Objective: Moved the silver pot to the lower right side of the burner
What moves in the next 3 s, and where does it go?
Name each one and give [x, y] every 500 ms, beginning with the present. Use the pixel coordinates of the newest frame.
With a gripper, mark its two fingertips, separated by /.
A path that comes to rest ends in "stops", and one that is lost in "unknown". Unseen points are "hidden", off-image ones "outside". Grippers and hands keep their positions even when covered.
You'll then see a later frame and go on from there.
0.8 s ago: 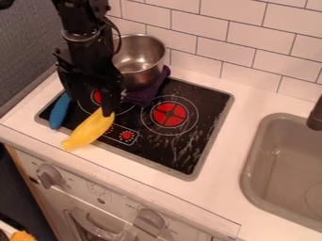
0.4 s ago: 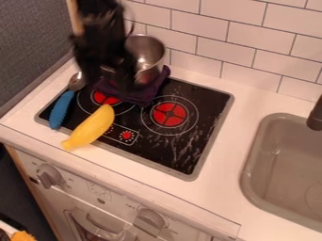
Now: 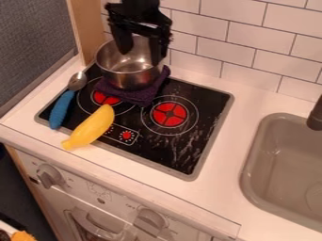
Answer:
silver pot: [130, 62] [130, 62] [130, 62] [133, 57] [142, 77] [149, 111] [148, 132]
black robot gripper: [124, 54]/[156, 66] [132, 74]/[157, 86] [141, 80]/[157, 91] [148, 72]/[161, 81] [161, 94]/[171, 103] [170, 135]/[180, 150] [170, 160]/[182, 179]

